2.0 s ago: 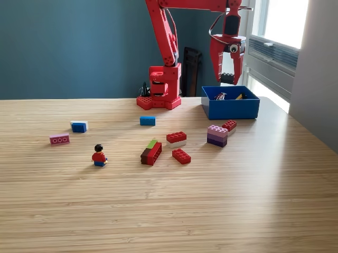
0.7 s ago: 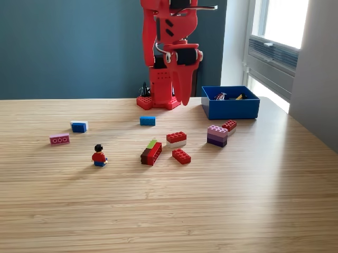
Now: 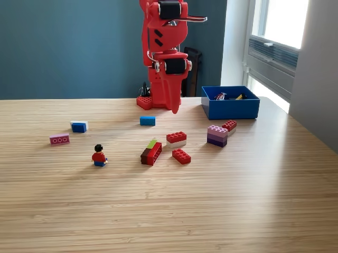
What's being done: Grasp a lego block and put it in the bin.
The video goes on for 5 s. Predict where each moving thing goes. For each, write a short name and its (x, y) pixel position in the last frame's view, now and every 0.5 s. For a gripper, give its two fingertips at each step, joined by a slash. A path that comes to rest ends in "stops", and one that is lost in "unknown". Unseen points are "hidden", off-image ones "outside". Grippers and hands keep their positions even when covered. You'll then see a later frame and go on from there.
gripper: (170, 110)/(173, 114) (171, 114)/(174, 117) (171, 115)/(175, 118) (171, 115)/(174, 118) (166, 118)/(168, 122) (160, 109)/(161, 116) (154, 109)/(154, 116) (154, 115)/(156, 121) (150, 121)/(152, 125) (144, 125)/(144, 127) (144, 125)/(144, 125)

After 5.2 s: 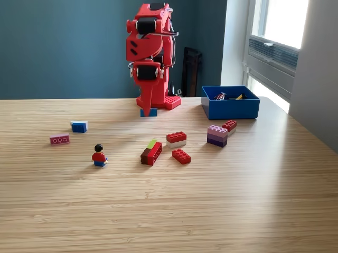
light blue lego brick: (148, 112) (182, 97) (214, 93) hidden hidden hidden hidden hidden hidden hidden hidden
gripper: (146, 117)/(146, 118) (178, 95)/(179, 96) (211, 99)/(213, 101) (233, 86)/(235, 87) (233, 86)/(248, 90) (232, 89)/(233, 89) (202, 97)/(202, 97) (197, 99)/(197, 99) (156, 107)/(156, 107) (121, 116)/(121, 116) (116, 118)/(116, 118)

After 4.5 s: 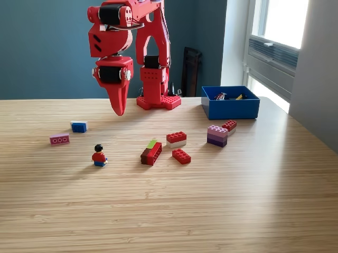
gripper: (121, 116)/(121, 116) (116, 118)/(116, 118) (102, 124)/(102, 124) (97, 125)/(97, 125) (74, 116)/(73, 116) (66, 114)/(62, 115) (68, 120)/(56, 121) (66, 134)/(50, 136) (67, 136)/(44, 139) (73, 138)/(44, 142) (76, 138)/(48, 142)

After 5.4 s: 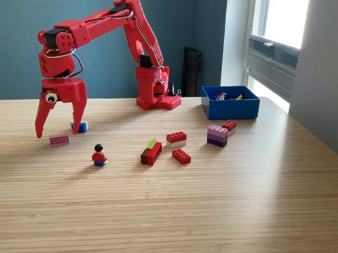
pink lego brick: (60, 139) (60, 139) (60, 139) (61, 139) (63, 138) (124, 124) (184, 110) (220, 101) hidden hidden hidden
gripper: (73, 136)/(47, 140) (71, 137)/(47, 140) (71, 137)/(51, 139) (71, 137)/(57, 139) (72, 136)/(58, 138) (89, 134)/(76, 138) (170, 119)/(167, 123) (228, 92)/(235, 94) (227, 87)/(236, 89) (227, 87)/(243, 90) (218, 95)/(230, 98)

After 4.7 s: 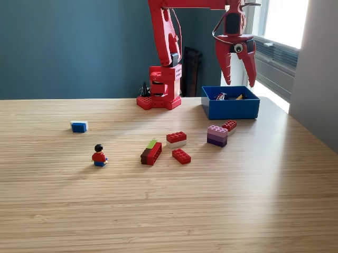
red, brown and green lego block: (151, 152) (151, 152) (151, 152) (151, 152) (151, 152) (151, 152) (151, 152) (151, 152) (151, 152) (152, 146) (153, 136)
gripper: (230, 87)/(246, 89) (197, 109)/(206, 112) (178, 120)/(182, 125) (177, 120)/(181, 125) (169, 122)/(170, 127) (159, 123)/(160, 129) (141, 122)/(147, 125) (135, 136)/(141, 144) (146, 149)/(156, 159) (152, 154)/(155, 157) (154, 148)/(155, 151)

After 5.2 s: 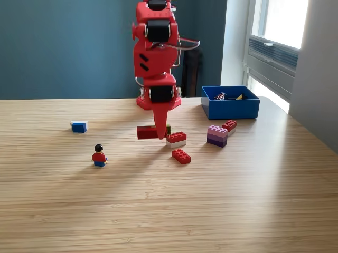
red, brown and green lego block: (154, 132) (197, 93) (232, 83) (232, 89) (231, 95) (230, 102) (230, 102) (230, 102) (230, 102) hidden hidden
gripper: (160, 135)/(160, 138) (201, 97)/(204, 98) (231, 85)/(237, 86) (230, 86)/(240, 87) (229, 89)/(231, 89) (204, 105)/(204, 105) (183, 112)/(183, 112) (178, 113)/(178, 113) (173, 117)/(173, 117) (201, 117)/(201, 117) (217, 114)/(225, 114)

